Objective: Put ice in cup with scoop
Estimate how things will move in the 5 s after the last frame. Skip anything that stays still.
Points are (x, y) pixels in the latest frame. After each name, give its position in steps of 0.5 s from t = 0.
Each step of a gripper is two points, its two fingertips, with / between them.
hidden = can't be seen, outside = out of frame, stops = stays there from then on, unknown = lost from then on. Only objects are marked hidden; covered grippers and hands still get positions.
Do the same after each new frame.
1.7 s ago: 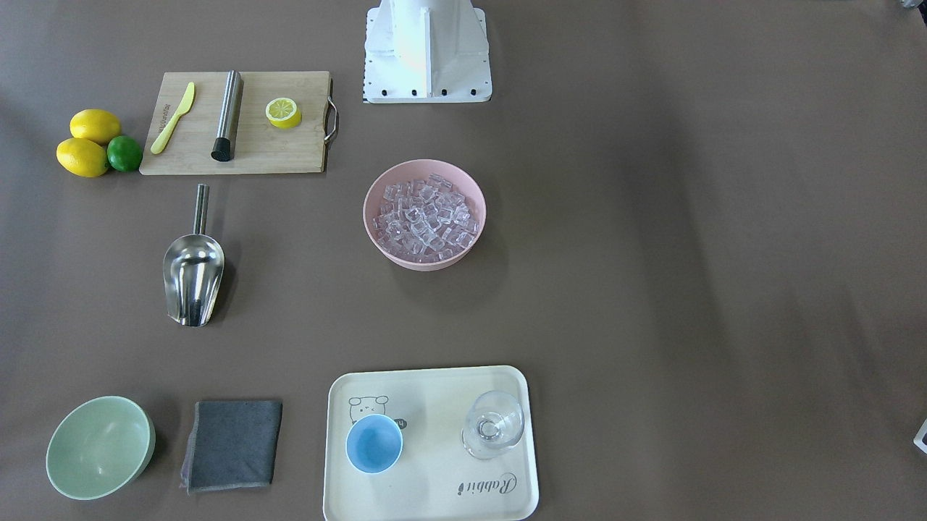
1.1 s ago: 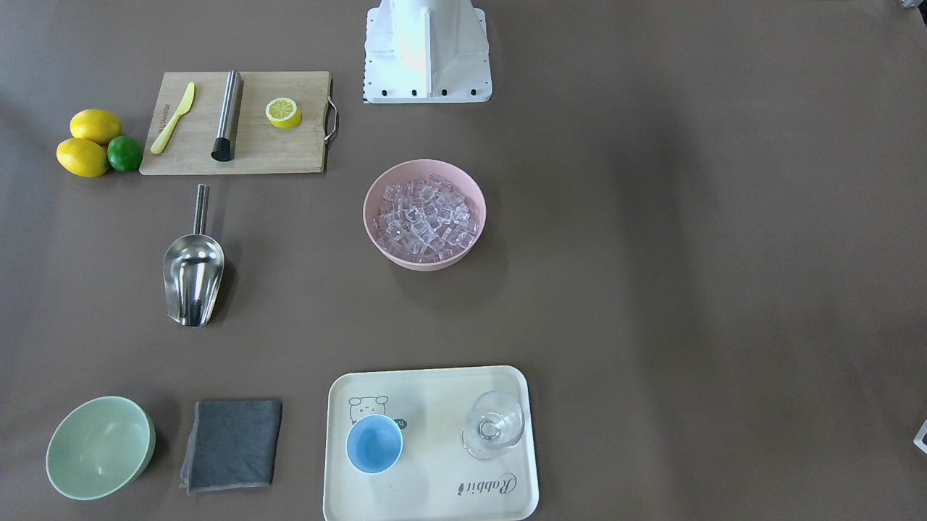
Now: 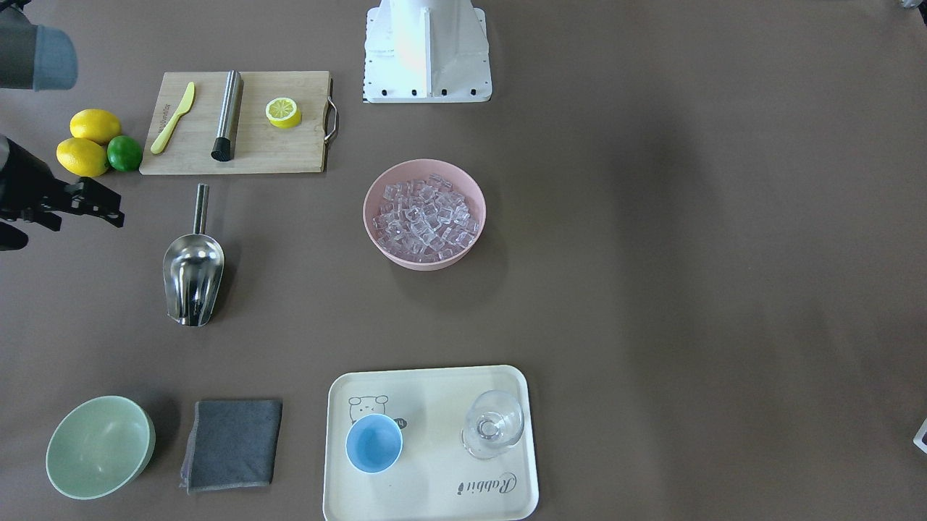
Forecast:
metal scoop: (194, 266) (194, 266) (194, 266) (194, 266) (194, 266) (187, 267) (179, 267) (171, 267) (158, 260) (145, 254) (193, 219)
robot's left gripper: outside outside/(895, 183) (857, 194)/(805, 185) (727, 189)/(677, 179) (628, 190)/(585, 170) (576, 209)/(542, 174) (548, 236)/(525, 201) (541, 227)/(521, 191) (539, 234)/(520, 198) (513, 258)/(496, 222) (488, 275)/(470, 239)
robot's right gripper: (111, 223)/(52, 227) (216, 207)/(163, 208) (234, 203)/(183, 204) (229, 211)/(179, 211) (227, 214)/(193, 213) (219, 206)/(207, 205) (221, 197)/(210, 198) (173, 212)/(160, 215) (150, 204)/(137, 207) (152, 194)/(139, 200) (160, 185)/(149, 195)

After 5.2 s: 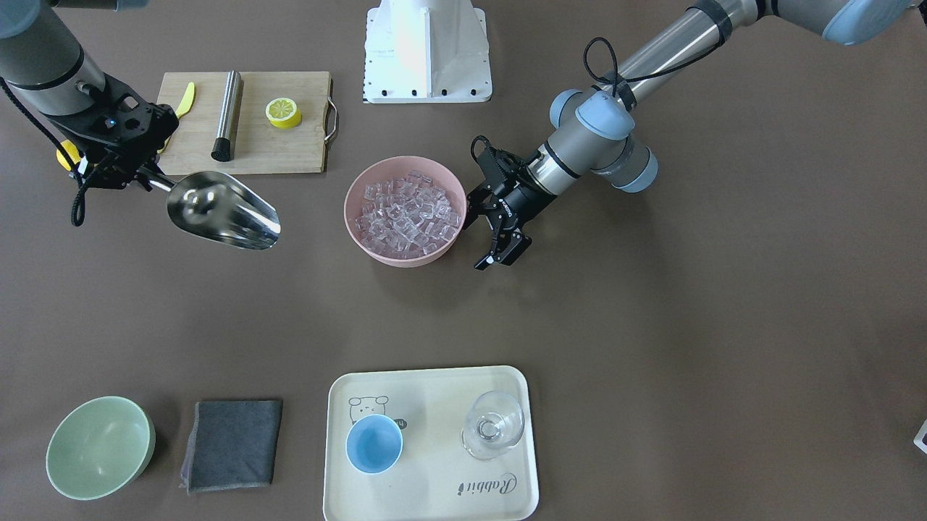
metal scoop: (211, 205) (225, 195) (239, 185) (248, 183) (258, 181) (267, 180) (277, 182) (287, 184) (297, 188) (308, 193) (319, 198)
pink bowl of ice: (406, 211) (404, 210) (402, 209) (399, 210) (395, 211) (392, 211) (390, 211) stops
robot's left gripper: (477, 270)/(461, 233) (465, 249)/(453, 211) (455, 243)/(444, 204) (448, 244)/(437, 205) (446, 242)/(435, 202) (441, 238)/(428, 198) stops
robot's right gripper: (159, 177)/(150, 187) (166, 164)/(158, 175) (172, 163)/(165, 174) (168, 163)/(163, 175) (185, 165)/(182, 178) (193, 158)/(191, 171) (216, 159)/(214, 172) (210, 156)/(208, 170) (222, 155)/(220, 169) (231, 160)/(229, 173) (249, 167)/(247, 179)

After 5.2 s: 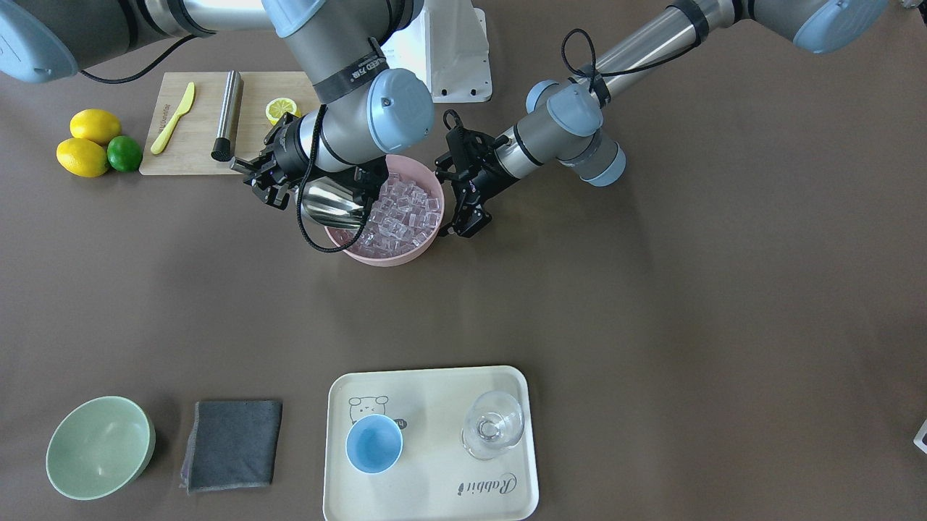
metal scoop: (323, 200) (331, 203) (338, 206) (344, 209) (345, 210) (349, 213) (353, 214) (353, 213) (352, 213) (355, 210) (361, 206)
pink bowl of ice: (384, 210) (383, 212) (383, 214) (382, 217) (382, 220) (384, 222) (386, 223) (385, 224) (384, 225) stops
clear ice cube: (423, 226) (447, 244) (472, 263) (490, 277) (495, 281) stops
robot's left gripper: (437, 236)/(424, 196) (436, 237)/(424, 196) (437, 237)/(424, 197) (437, 237)/(424, 197) (437, 237)/(425, 197) (440, 239)/(427, 199) (447, 249)/(431, 209) (448, 252)/(431, 212) (448, 252)/(431, 212) (447, 252)/(430, 212) (441, 253)/(423, 213)
robot's right gripper: (254, 169)/(251, 181) (265, 174)/(262, 186) (276, 179)/(273, 191) (280, 184)/(276, 195) (283, 185)/(279, 196) (294, 188)/(290, 199) (295, 184)/(291, 195) (284, 181)/(279, 192) (287, 186)/(282, 196) (292, 182)/(287, 192) (297, 176)/(291, 185)

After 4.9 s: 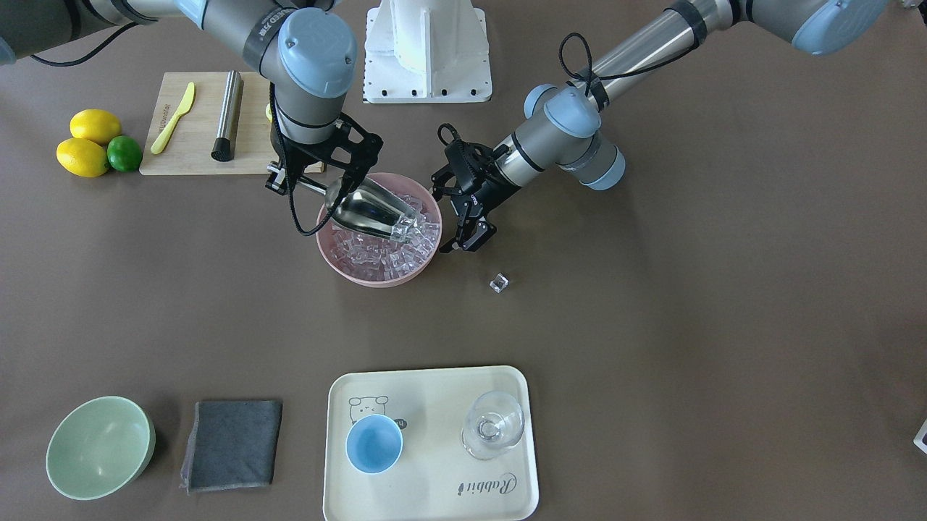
metal scoop: (361, 205) (360, 206) (359, 207) (360, 219) (342, 254) (322, 299) (317, 338) (312, 376) (312, 390) (322, 384) (337, 379)
robot's left gripper: (441, 253)/(423, 213) (440, 254)/(423, 214) (441, 254)/(424, 215) (442, 254)/(424, 215) (444, 255)/(426, 215) (446, 255)/(429, 216) (470, 259)/(451, 218) (545, 269)/(520, 225) (636, 284)/(599, 242) (764, 286)/(712, 256) (888, 259)/(829, 249)
robot's right gripper: (296, 176)/(290, 186) (297, 173)/(290, 183) (297, 178)/(289, 188) (313, 194)/(304, 203) (304, 218)/(294, 228) (280, 259)/(269, 267) (276, 302)/(264, 310) (278, 312)/(264, 319) (277, 302)/(263, 310) (293, 293)/(279, 300) (294, 286)/(281, 294)

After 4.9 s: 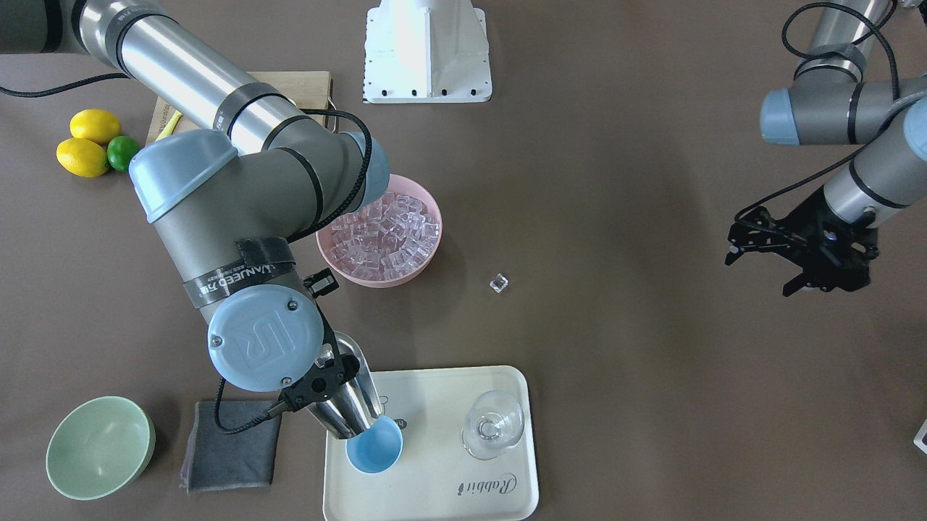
metal scoop: (336, 379) (339, 376) (341, 373) (336, 368) (299, 350) (235, 321) (171, 292) (151, 276) (159, 268) (168, 259) (170, 260)
robot's left gripper: (872, 266)/(813, 253) outside/(895, 219) outside/(922, 194) outside/(920, 185) outside/(920, 185) outside/(918, 184) stops
robot's right gripper: (294, 287)/(281, 295) (296, 284)/(283, 292) (291, 286)/(277, 294) (277, 282)/(262, 290) (258, 286)/(243, 295) (196, 257)/(179, 263) (149, 197)/(133, 199) (166, 194)/(153, 194) (185, 201)/(173, 201) (190, 200)/(179, 200) (195, 200)/(184, 200)

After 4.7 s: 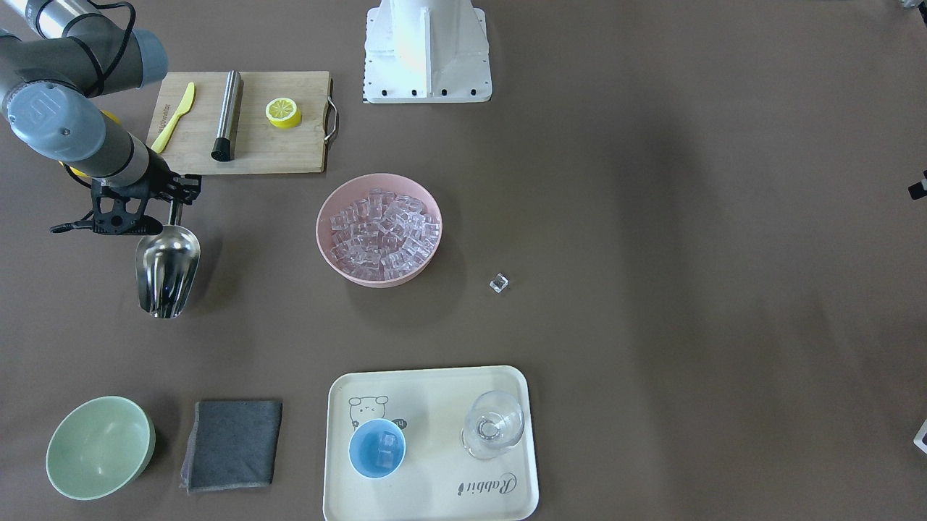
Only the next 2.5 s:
robot's right gripper: (192, 200)/(180, 200) (196, 200)/(184, 200) (204, 202)/(167, 202) (137, 218)/(80, 222) outside outside

